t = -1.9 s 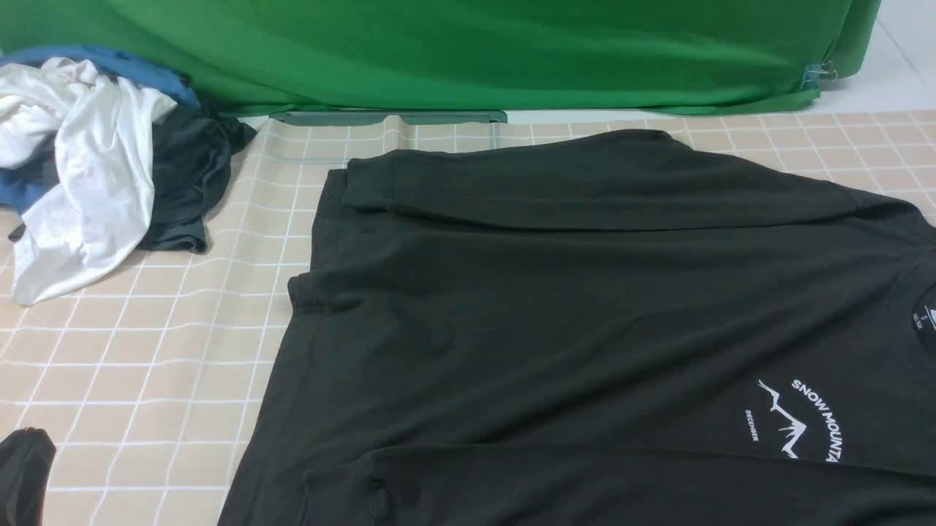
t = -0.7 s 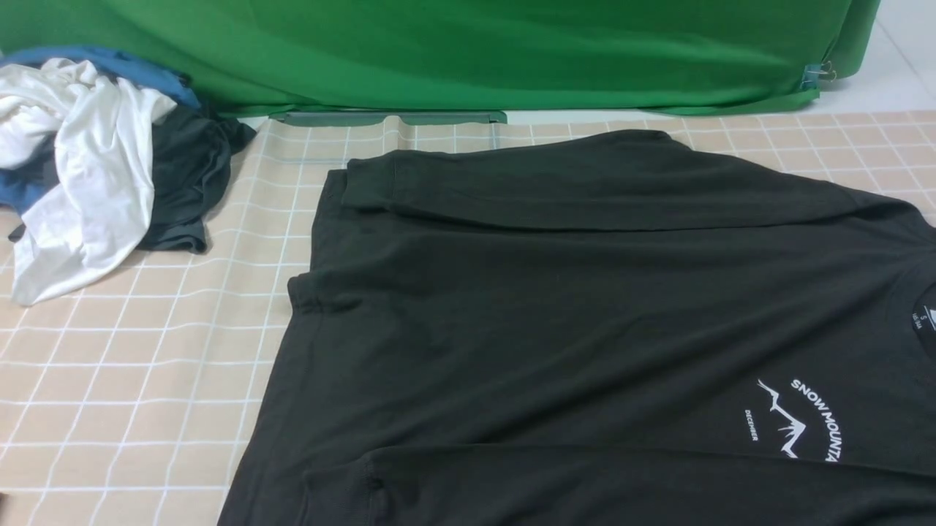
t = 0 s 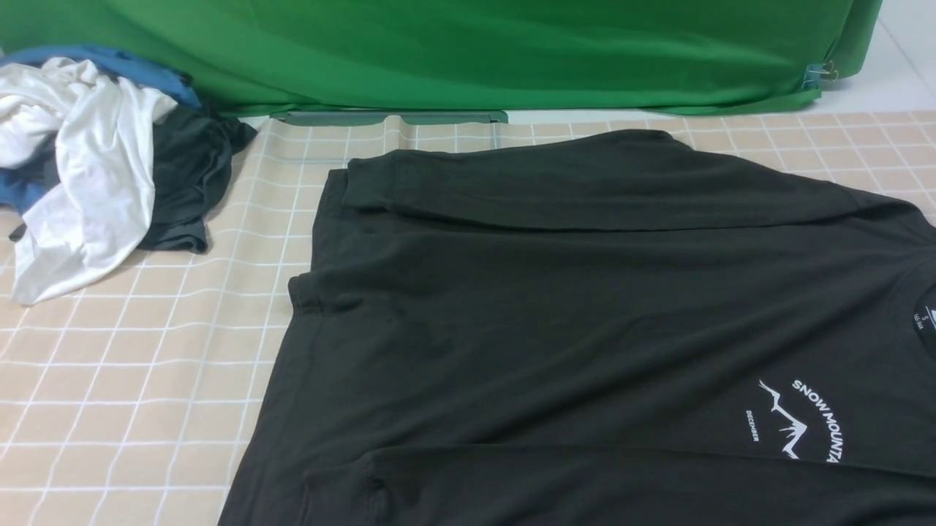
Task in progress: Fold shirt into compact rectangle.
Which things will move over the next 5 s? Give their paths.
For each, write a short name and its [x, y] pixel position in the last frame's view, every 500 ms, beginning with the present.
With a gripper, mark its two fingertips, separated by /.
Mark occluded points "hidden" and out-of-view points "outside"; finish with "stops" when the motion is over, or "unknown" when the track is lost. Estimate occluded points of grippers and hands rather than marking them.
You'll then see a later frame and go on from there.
robot's left gripper: outside [217, 403]/[218, 403] [307, 475]/[324, 479] [311, 488]/[353, 502] [337, 446]/[340, 447] [298, 286]/[302, 287] [287, 287]/[307, 294] [283, 384]/[285, 385] outside outside outside
robot's right gripper: outside outside [873, 329]/[881, 326] [869, 311]/[879, 307] [866, 301]/[878, 296] [864, 277]/[877, 272] [862, 277]/[878, 271] [885, 394]/[902, 388] [854, 423]/[859, 422] [840, 414]/[845, 412] [849, 496]/[876, 486]

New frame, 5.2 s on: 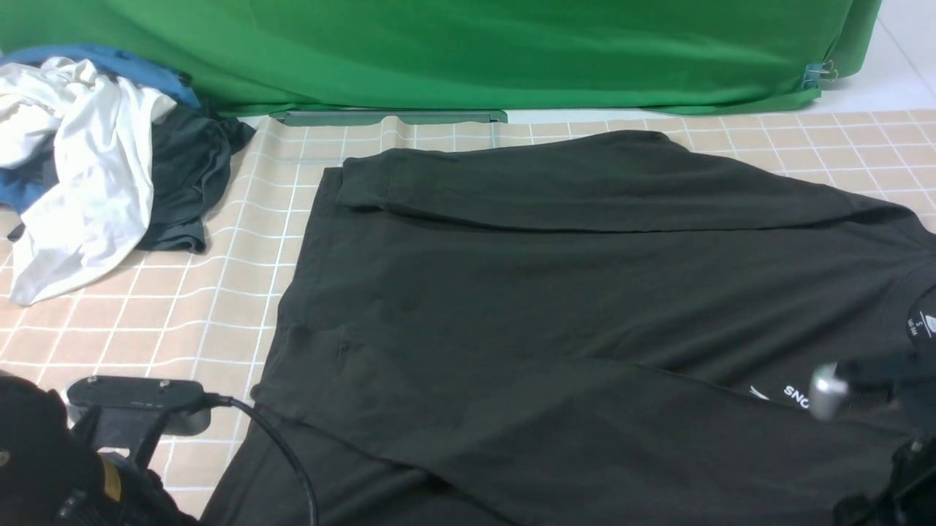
black long-sleeve shirt: [597, 346] [595, 348] [595, 350] [594, 361] [594, 361] [594, 361] [594, 361] [594, 361] [593, 363] stops
robot's left gripper: outside outside outside outside [174, 389]/[194, 391] [292, 199]/[306, 198] [335, 234]/[379, 230] [374, 232]/[377, 232] [341, 201]/[344, 201] [301, 283]/[304, 284] [293, 357]/[297, 357]
robot's right gripper: outside outside outside outside outside [882, 471]/[893, 467] [879, 470]/[891, 466] [874, 462]/[888, 457] [870, 457]/[886, 451] [867, 451]/[885, 445] [861, 442]/[882, 435]

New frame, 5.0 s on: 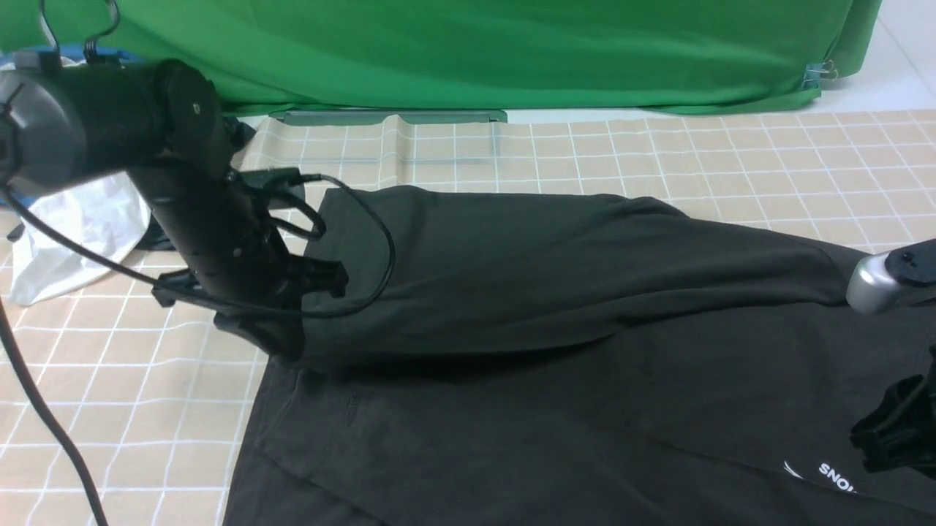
black long-sleeve shirt: [591, 370] [591, 370] [591, 370] [591, 370] [591, 370] [590, 370] [589, 368] [593, 355] [597, 341] [599, 330] [597, 321]
robot's left gripper: [293, 357]/[297, 357] [263, 390]/[292, 390] outside outside outside outside outside outside [211, 402]/[216, 401] [257, 282]/[262, 281] [319, 248]/[323, 247]
robot's right gripper: [861, 442]/[882, 435] [860, 442]/[883, 434] [859, 442]/[884, 434] [852, 426]/[877, 418] [853, 427]/[878, 419] [934, 520]/outside outside outside outside [867, 376]/[873, 375] [801, 295]/[837, 289]

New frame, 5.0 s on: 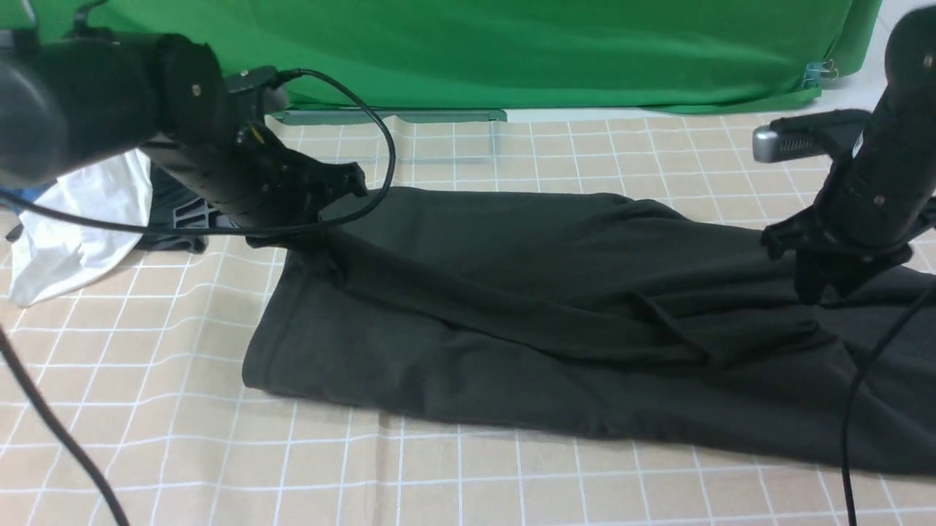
black long-sleeve shirt: [597, 321] [597, 321] [597, 321] [597, 315] [597, 308] [597, 300] [597, 292] stops
robot's left gripper: [319, 248]/[323, 247] [308, 260]/[312, 259] [307, 263]/[311, 262] [307, 250]/[311, 249] [295, 170]/[299, 169] [303, 180]/[306, 179] [297, 159]/[315, 151] [354, 187]/[357, 186] [422, 257]/[423, 257] [415, 176]/[417, 175] [354, 155]/[356, 155]
robot's right gripper: [801, 295]/[837, 289] [701, 378]/[746, 367] [692, 336]/[701, 334] [700, 293]/[705, 291] [712, 214]/[716, 212] [702, 212]/[706, 210] [677, 201]/[687, 198] [697, 143]/[710, 139] [703, 146]/[706, 145] [702, 155]/[706, 153] [780, 177]/[784, 175]

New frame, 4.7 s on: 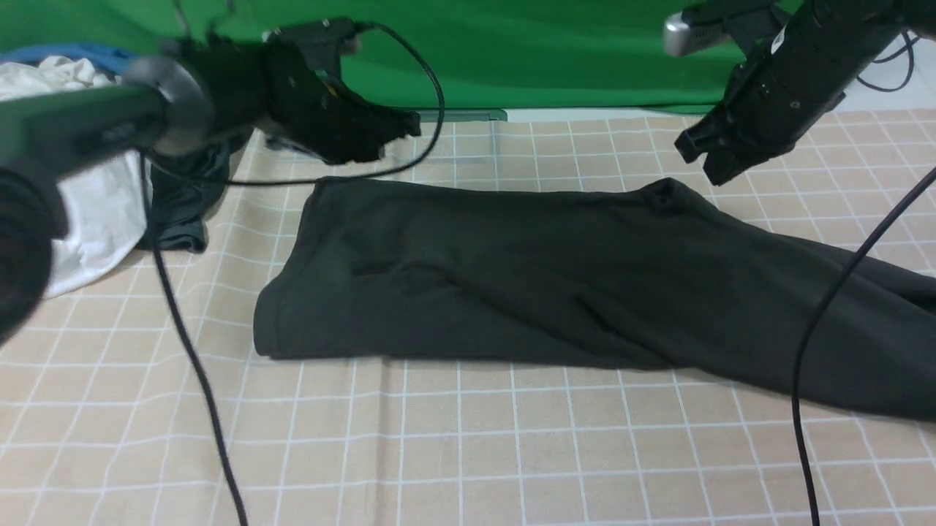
robot's left gripper: [386, 158]/[388, 158] [354, 271]/[356, 271] [351, 338]/[353, 338] [351, 337]/[354, 337] [352, 336]/[354, 337] [348, 313]/[350, 313] [341, 315]/[343, 315] [348, 335]/[350, 335] [349, 334]/[351, 334] [350, 334]/[351, 334] [346, 308]/[348, 308]
robot's right gripper: [712, 172]/[716, 171] [841, 211]/[852, 209] [851, 272]/[902, 266] [859, 290]/[865, 289] [880, 231]/[885, 230] [892, 209]/[931, 202] outside outside outside outside outside

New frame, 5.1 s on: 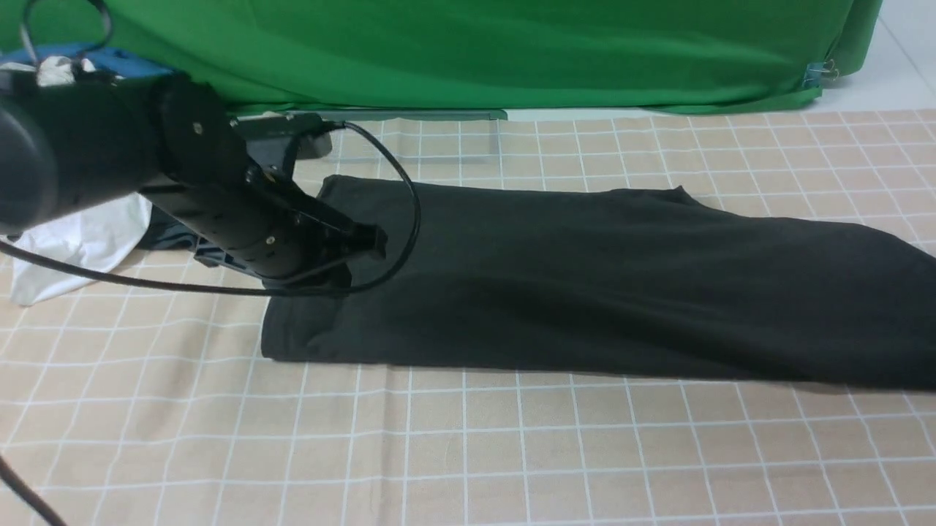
black long-sleeve shirt: [600, 285] [600, 285] [603, 285] [610, 273] [546, 268] [493, 267] [475, 273] stops
robot's left gripper: [345, 294]/[348, 294] [319, 260]/[321, 260] [263, 192]/[266, 192] [237, 187]/[240, 187] [239, 183]/[241, 183] [241, 174]/[244, 174] [243, 179]/[245, 179] [242, 189]/[245, 189] [322, 223]/[325, 223] [386, 281]/[388, 281] [360, 274]/[362, 274]
robot's right gripper: outside outside outside outside [707, 98]/[720, 98] [446, 146]/[458, 148] [369, 193]/[382, 195] [344, 207]/[393, 213] [595, 75]/[599, 74] [676, 218]/[679, 216] [668, 211]/[671, 209]

